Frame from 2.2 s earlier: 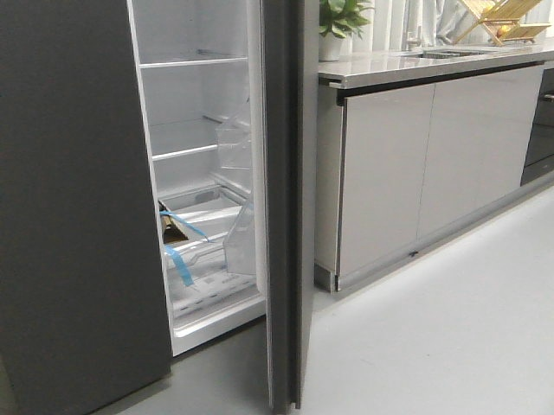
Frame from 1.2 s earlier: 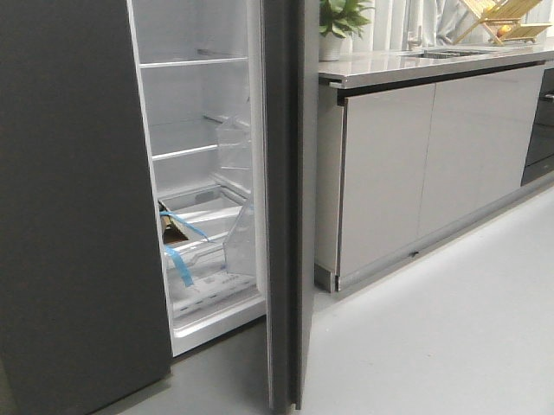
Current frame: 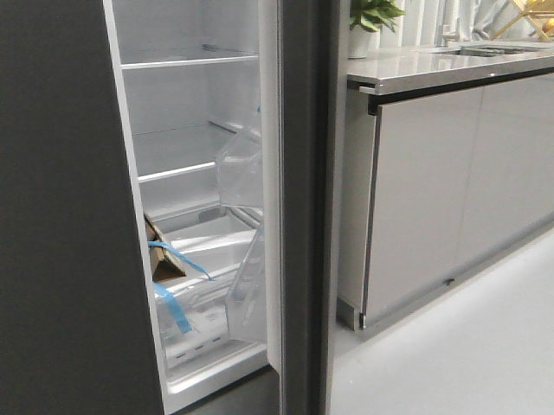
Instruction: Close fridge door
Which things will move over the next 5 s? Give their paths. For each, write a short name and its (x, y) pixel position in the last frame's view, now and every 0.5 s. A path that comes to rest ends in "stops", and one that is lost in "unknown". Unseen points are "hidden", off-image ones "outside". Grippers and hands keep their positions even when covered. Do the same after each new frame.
dark gray fridge door: (292, 206) (304, 209) (316, 212) (331, 213) (346, 215) (356, 215) (366, 216) (374, 216) stops

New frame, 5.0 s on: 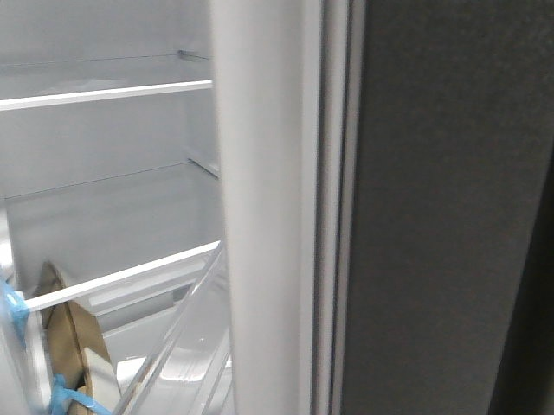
dark gray fridge door: (374, 216) (374, 216) (374, 216) (374, 216) (374, 216) (374, 216) (344, 212) (268, 203) (211, 205) (205, 204) (202, 204)

